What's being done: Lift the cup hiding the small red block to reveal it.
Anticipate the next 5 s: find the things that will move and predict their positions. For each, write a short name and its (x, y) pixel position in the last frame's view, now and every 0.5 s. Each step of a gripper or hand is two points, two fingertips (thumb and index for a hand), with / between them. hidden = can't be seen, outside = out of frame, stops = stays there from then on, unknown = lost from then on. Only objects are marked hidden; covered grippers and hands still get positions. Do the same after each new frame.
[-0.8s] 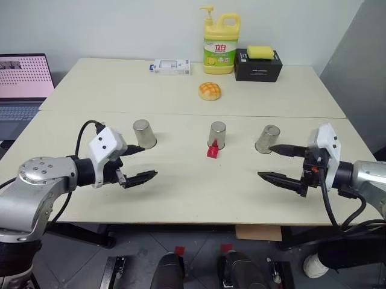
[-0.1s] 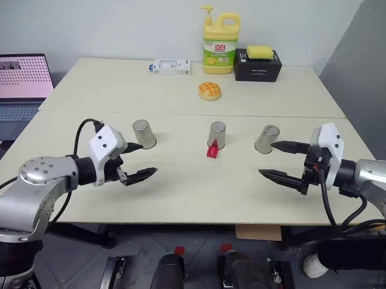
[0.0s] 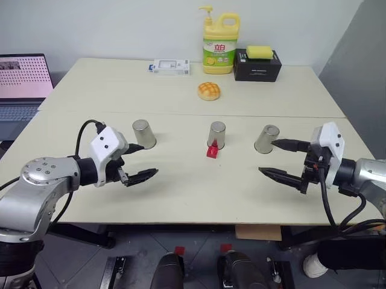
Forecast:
steel cup: (217, 135) (217, 135) (217, 135) (217, 135) (212, 125) (217, 146) (148, 126) (146, 129) (145, 129) (148, 129) (127, 125)
steel cup: (144, 134) (144, 134) (144, 134) (144, 134) (144, 134) (144, 134) (201, 133) stops
left gripper: (145, 148)/(159, 170) (145, 146)/(159, 168) (145, 147)/(159, 169) (146, 148)/(159, 171) (146, 149)/(159, 172) (148, 151)/(161, 174) (148, 151)/(160, 174) (129, 134)/(147, 149) (133, 125)/(154, 135) (141, 125)/(161, 130) (120, 119)/(139, 122)
right gripper: (271, 142)/(258, 169) (270, 143)/(259, 169) (271, 146)/(259, 172) (271, 148)/(259, 173) (271, 148)/(259, 173) (271, 148)/(259, 173) (270, 148)/(258, 173) (251, 146)/(241, 174) (235, 145)/(227, 175) (229, 145)/(221, 175) (228, 145)/(220, 175)
hand on the left: outside outside (323, 104)/(314, 102) (227, 113)/(212, 106) (194, 121)/(177, 115) (224, 153)/(207, 150) (150, 134)/(144, 118) (333, 112)/(319, 109) outside outside outside
hand on the right: outside outside outside outside (309, 74)/(301, 58) (144, 112)/(134, 101) (200, 141)/(191, 136) outside outside outside outside

